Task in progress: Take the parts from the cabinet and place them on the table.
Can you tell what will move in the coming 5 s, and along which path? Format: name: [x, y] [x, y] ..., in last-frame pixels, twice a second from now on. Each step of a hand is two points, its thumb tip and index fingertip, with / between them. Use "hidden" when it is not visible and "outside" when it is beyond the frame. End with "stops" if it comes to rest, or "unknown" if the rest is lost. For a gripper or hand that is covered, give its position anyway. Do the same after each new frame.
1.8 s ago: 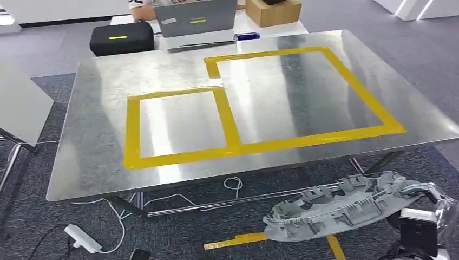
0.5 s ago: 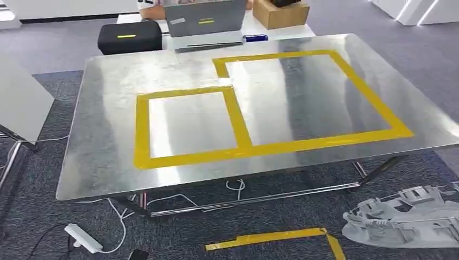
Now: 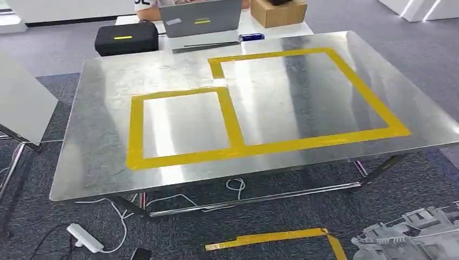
silver plastic hubcap: [429, 233] [437, 200] [398, 159] [359, 119] [319, 79] [299, 79] [278, 78] [270, 81] [258, 72] [263, 73] [269, 74]
right robot hand: outside outside outside outside [373, 36]/[374, 9] [334, 38]/[331, 12] [316, 39]/[308, 14] [306, 40]/[295, 14] [303, 39]/[295, 14] [306, 43]/[299, 18] [310, 47]/[304, 22]

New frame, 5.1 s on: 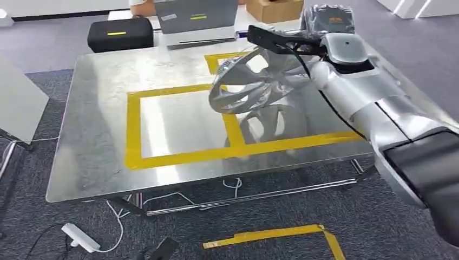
silver plastic hubcap: [270, 74] [271, 76] [268, 73] [280, 63] [293, 60] [307, 56] [318, 53] [319, 51] [322, 58] [326, 71] [331, 96]
right robot hand: [311, 47]/[305, 23] [309, 45]/[303, 22] [298, 43]/[291, 19] [299, 39]/[290, 19] [305, 38]/[294, 20] [310, 36]/[298, 20] [316, 35]/[302, 20] [320, 33]/[306, 18] [329, 37]/[315, 23] [331, 54]/[319, 38] [319, 67]/[307, 51]

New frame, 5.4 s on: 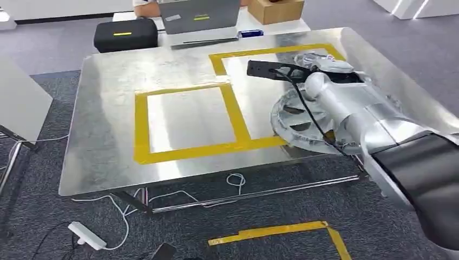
silver plastic hubcap: [336, 119] [349, 129] [337, 127] [343, 129] [344, 124] [342, 114] [338, 104] [333, 94] [315, 87] [286, 81] [255, 77]
right robot hand: [307, 76]/[295, 60] [301, 73]/[286, 55] [290, 45]/[278, 17] [325, 20]/[326, 1] [359, 36]/[367, 22] [389, 74]/[395, 56] [408, 107]/[415, 89] [425, 139]/[433, 122] [425, 165]/[433, 153] outside outside

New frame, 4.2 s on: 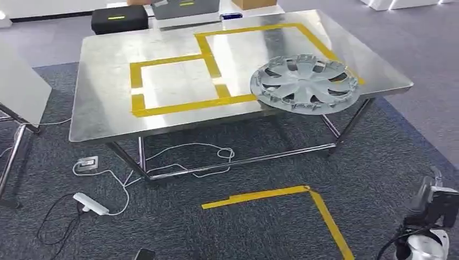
silver plastic hubcap: [305, 84] [274, 79] [243, 75] [207, 73] [170, 75] [130, 80] [85, 89] [36, 102] [5, 123] hidden hidden

